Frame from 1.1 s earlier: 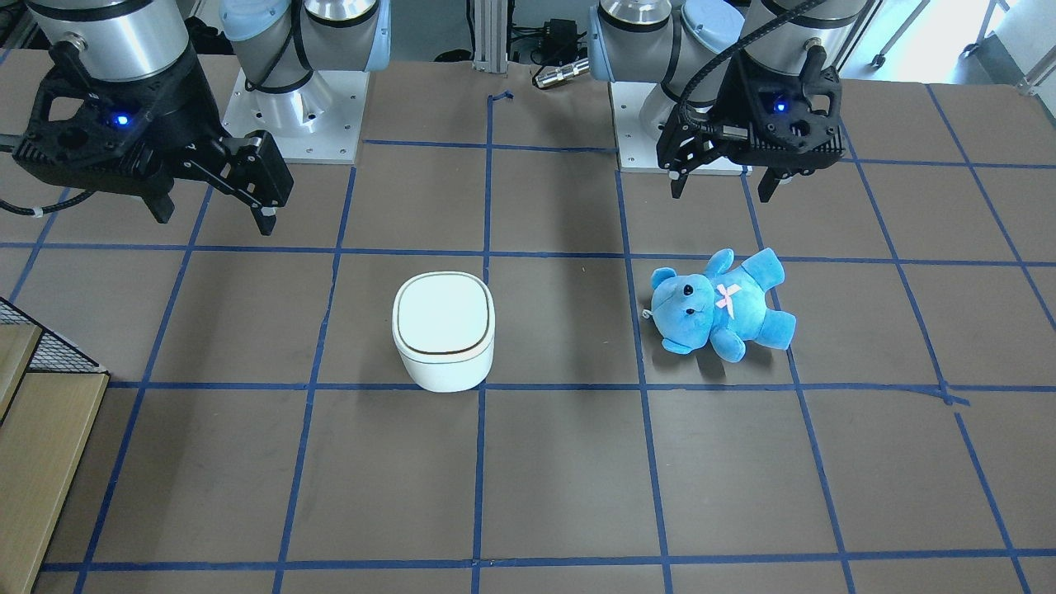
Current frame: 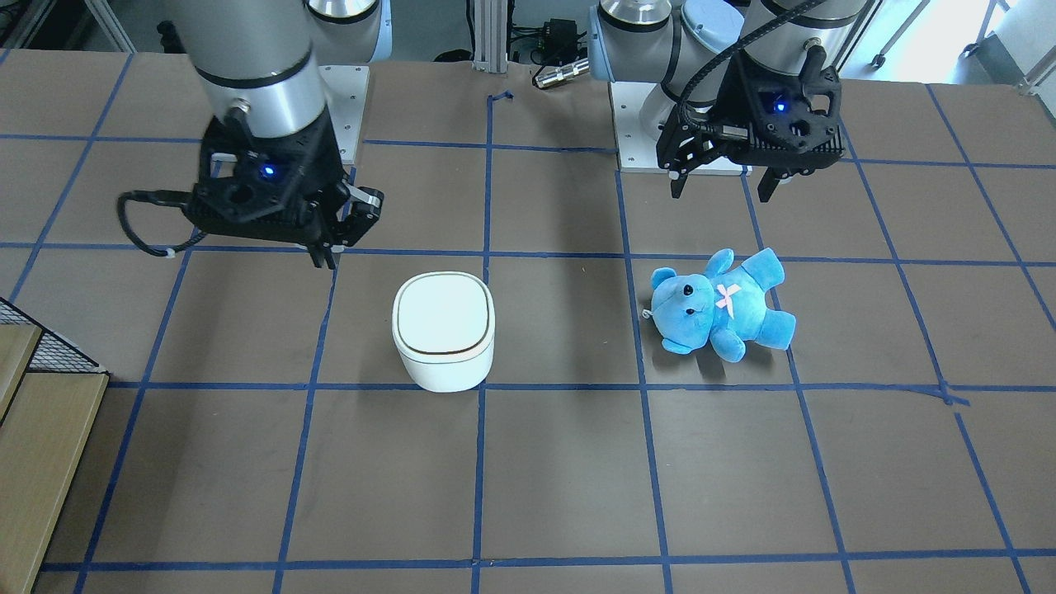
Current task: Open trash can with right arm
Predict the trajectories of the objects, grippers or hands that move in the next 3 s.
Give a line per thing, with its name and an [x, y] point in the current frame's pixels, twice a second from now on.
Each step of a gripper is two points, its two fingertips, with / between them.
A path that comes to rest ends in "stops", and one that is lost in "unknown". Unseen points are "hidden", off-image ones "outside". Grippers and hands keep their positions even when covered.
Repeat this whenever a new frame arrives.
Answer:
white trash can lid: [442, 312] [442, 312] [442, 312] [442, 312] [446, 309] [454, 302] [463, 294]
left gripper: [322, 267]/[333, 267] [357, 286]/[367, 286] [392, 305]/[401, 305] [411, 314]/[419, 314] [380, 299]/[404, 301] [303, 265]/[363, 272] [225, 230]/[323, 243]

